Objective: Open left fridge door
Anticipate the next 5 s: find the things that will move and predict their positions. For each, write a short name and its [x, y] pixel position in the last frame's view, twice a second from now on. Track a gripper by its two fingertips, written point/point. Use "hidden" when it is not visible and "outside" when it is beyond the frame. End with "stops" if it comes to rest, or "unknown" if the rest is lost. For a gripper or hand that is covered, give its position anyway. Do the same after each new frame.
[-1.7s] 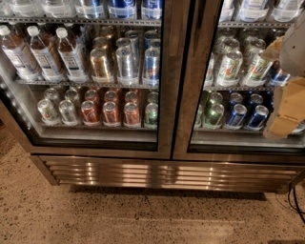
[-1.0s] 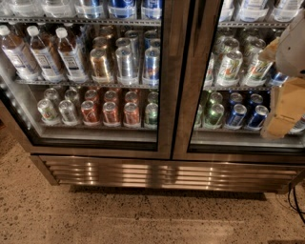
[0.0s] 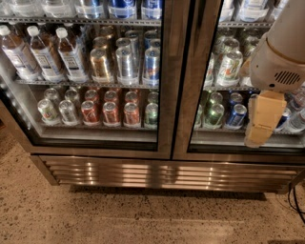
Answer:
robot gripper: [241, 71]/[249, 144] [249, 72]/[264, 143] [250, 72]/[270, 142] [249, 71]/[271, 141] [233, 72]/[257, 144] [208, 75]/[237, 150] [200, 77]/[230, 152] [203, 82]/[240, 155] [203, 84]/[242, 154] [202, 83]/[241, 152] [198, 81]/[237, 149]

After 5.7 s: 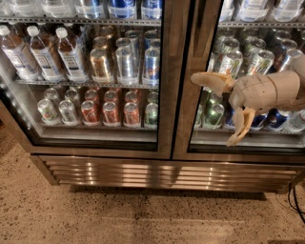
steel-framed glass fridge door: [94, 75] [94, 75] [94, 75] [94, 75] [94, 75] [94, 75] [94, 75] [97, 75] [105, 73] [113, 72] [116, 71]
robot gripper: [193, 78]/[228, 144] [195, 68]/[230, 136] [200, 51]/[234, 127] [197, 40]/[229, 113] [195, 28]/[224, 99] [193, 20]/[219, 90] [192, 19]/[213, 91] [193, 17]/[208, 89] [197, 14]/[206, 82] [201, 11]/[204, 76] [202, 10]/[201, 66]

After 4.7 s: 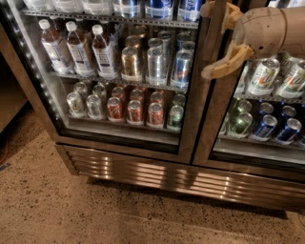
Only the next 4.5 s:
steel-framed glass fridge door: [116, 71] [116, 71] [116, 71] [116, 70] [117, 69] [116, 67] [112, 68] [110, 69] [108, 70] [106, 70]
robot gripper: [202, 10]/[203, 74] [202, 10]/[200, 61] [202, 10]/[197, 49] [200, 12]/[195, 41] [193, 17]/[193, 41] [189, 21]/[193, 41] [190, 30]/[192, 41] [190, 39]/[190, 42] [191, 41]/[191, 45] [188, 34]/[195, 61]

